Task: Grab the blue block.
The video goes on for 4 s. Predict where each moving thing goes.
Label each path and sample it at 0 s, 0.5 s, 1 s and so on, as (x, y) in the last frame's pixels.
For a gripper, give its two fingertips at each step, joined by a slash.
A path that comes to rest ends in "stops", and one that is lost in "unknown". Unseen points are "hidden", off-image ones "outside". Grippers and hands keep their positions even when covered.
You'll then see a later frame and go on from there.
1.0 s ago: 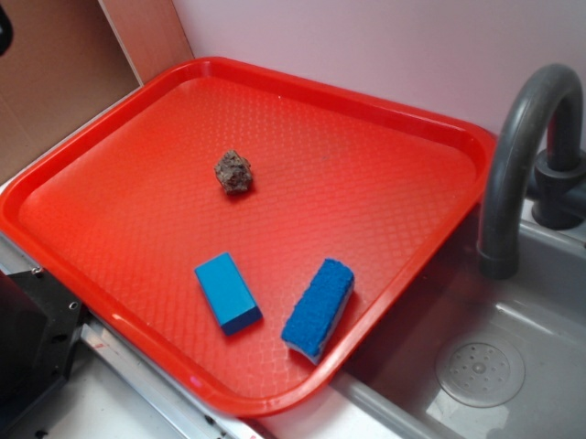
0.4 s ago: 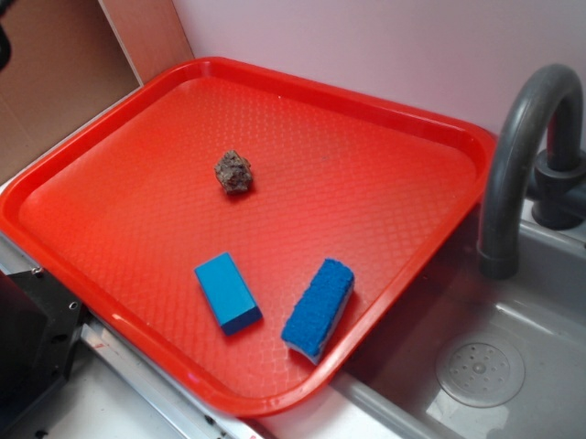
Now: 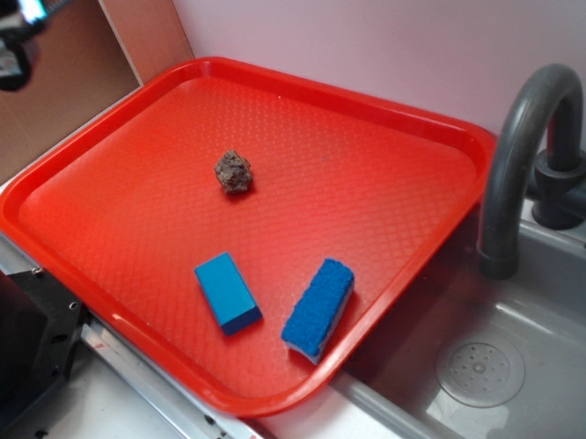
smooth blue block: (228, 294) (228, 294) (228, 294) (228, 294) (241, 286) (268, 271) (240, 225) (161, 105) (51, 34)
robot's right gripper: (61, 33)/(46, 75) (180, 81)/(125, 141) (202, 169)/(118, 212) (248, 227)/(169, 260) (286, 278)/(211, 310) (282, 303)/(226, 328) (259, 276)/(208, 307) (178, 109)/(149, 152) (79, 21)/(80, 44)

